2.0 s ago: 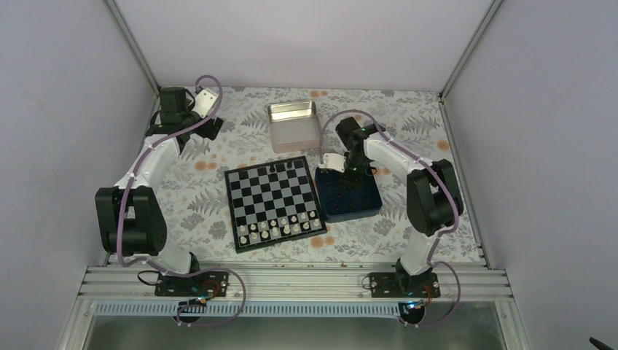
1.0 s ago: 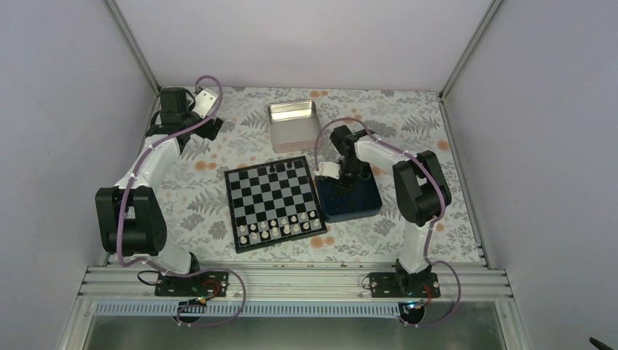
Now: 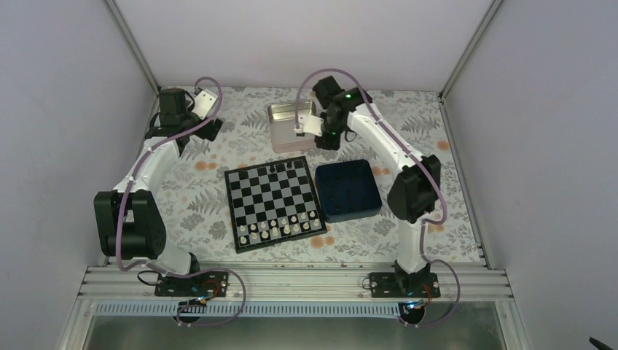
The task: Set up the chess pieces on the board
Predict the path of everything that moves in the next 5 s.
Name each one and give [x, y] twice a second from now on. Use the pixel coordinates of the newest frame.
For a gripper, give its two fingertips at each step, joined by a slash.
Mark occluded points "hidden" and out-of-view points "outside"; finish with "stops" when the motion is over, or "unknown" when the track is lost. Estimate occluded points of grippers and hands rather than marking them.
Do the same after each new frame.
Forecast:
robot's left gripper: [195, 105]/[220, 121] [195, 110]/[220, 126] [190, 113]/[216, 129] [189, 114]/[215, 129] [187, 115]/[213, 129] [187, 115]/[213, 130] [187, 115]/[213, 130] [187, 115]/[213, 130] [187, 115]/[213, 130] [201, 115]/[225, 130] [200, 115]/[225, 130]
robot's right gripper: [319, 146]/[319, 144] [268, 155]/[268, 153] [256, 167]/[256, 165] [256, 167]/[255, 165] [252, 171]/[252, 169] [253, 175]/[252, 170] [253, 176]/[251, 169] [252, 173]/[250, 164] [279, 151]/[279, 137] [346, 188]/[348, 176] [354, 206]/[357, 196]

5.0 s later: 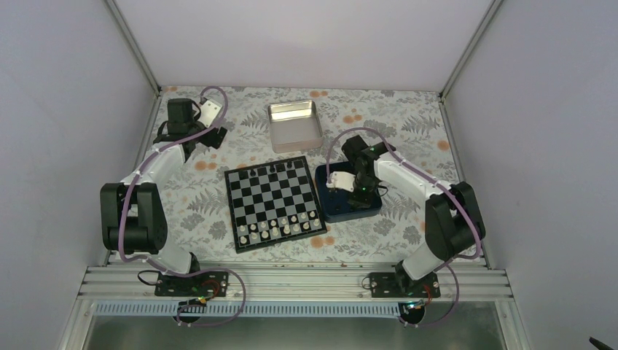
robot's right gripper: [354, 207]/[357, 196] [352, 205]/[354, 198] [354, 208]/[356, 201] [353, 207]/[354, 204] [348, 177]/[349, 174] [286, 149]/[286, 146] [261, 166]/[260, 163] [263, 169]/[262, 166] stops

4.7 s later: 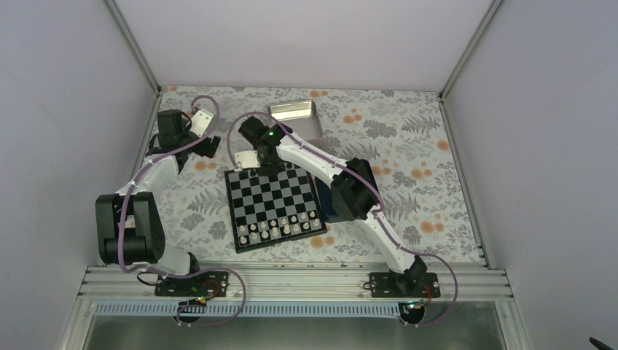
robot's left gripper: [195, 124]/[220, 138] [194, 124]/[219, 138] [192, 117]/[218, 131] [202, 110]/[226, 125] [205, 111]/[229, 126] [205, 111]/[229, 126] [205, 111]/[229, 126] stops
robot's right gripper: [264, 171]/[263, 164] [263, 172]/[262, 162] [289, 142]/[290, 127] [350, 177]/[354, 163] [350, 183]/[354, 171] [350, 188]/[353, 180] [350, 192]/[352, 186] [350, 191]/[351, 189] [342, 165]/[343, 163] [304, 162]/[305, 160] [304, 170]/[304, 168]

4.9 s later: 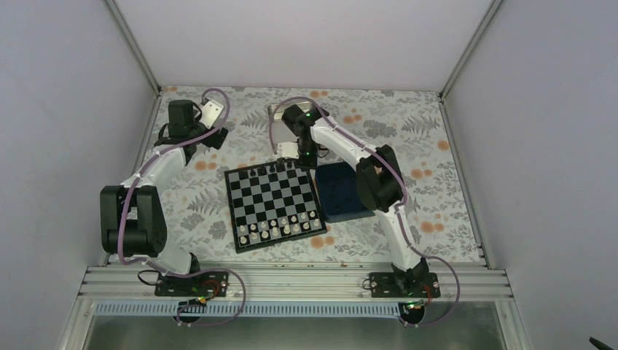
robot's right gripper: [304, 169]/[304, 168] [302, 172]/[302, 169] [302, 173]/[302, 162] [334, 168]/[337, 157] [335, 185]/[338, 174] [332, 185]/[334, 176] [332, 189]/[334, 183] [333, 189]/[334, 185] [333, 186]/[334, 184] [300, 151]/[300, 149] [288, 174]/[288, 171]

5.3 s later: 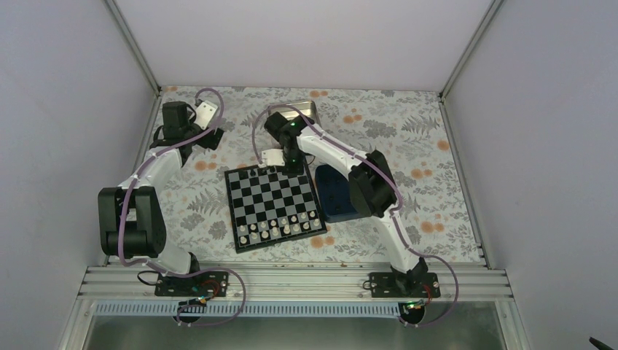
robot's left gripper: [197, 115]/[222, 130] [196, 116]/[222, 131] [195, 118]/[220, 132] [195, 118]/[220, 132] [195, 118]/[220, 132] [196, 118]/[221, 132] [253, 84]/[271, 108] [337, 123]/[341, 150] [344, 156]/[343, 171] [339, 172]/[338, 185] [341, 168]/[340, 181]
robot's right gripper: [291, 173]/[291, 171] [294, 172]/[294, 170] [292, 171]/[292, 168] [292, 173]/[292, 170] [292, 175]/[292, 169] [297, 160]/[297, 152] [350, 150]/[358, 135] [370, 158]/[388, 139] [390, 136]/[415, 123] stops

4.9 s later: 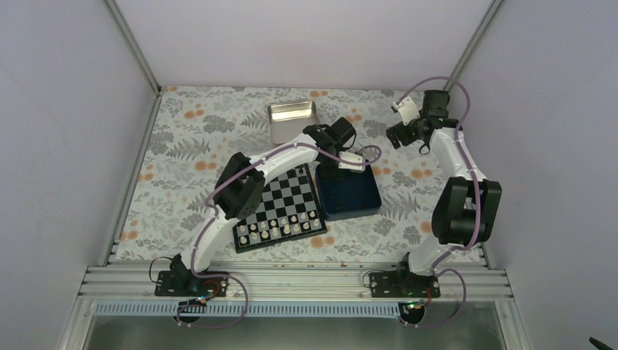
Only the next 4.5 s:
robot's left gripper: [341, 167]/[340, 180] [341, 170]/[340, 182] [340, 171]/[339, 182] [341, 171]/[341, 182] [340, 176]/[340, 181] [342, 177]/[342, 179] [319, 142]/[319, 143] [232, 157]/[233, 158] [233, 164]/[234, 165] [234, 173]/[235, 174]
robot's right gripper: [388, 135]/[413, 121] [387, 135]/[412, 121] [386, 137]/[411, 122] [385, 138]/[410, 124] [384, 140]/[408, 126] [384, 141]/[408, 126] [384, 141]/[408, 126] [383, 143]/[406, 128] [381, 147]/[404, 133] [381, 147]/[404, 134]

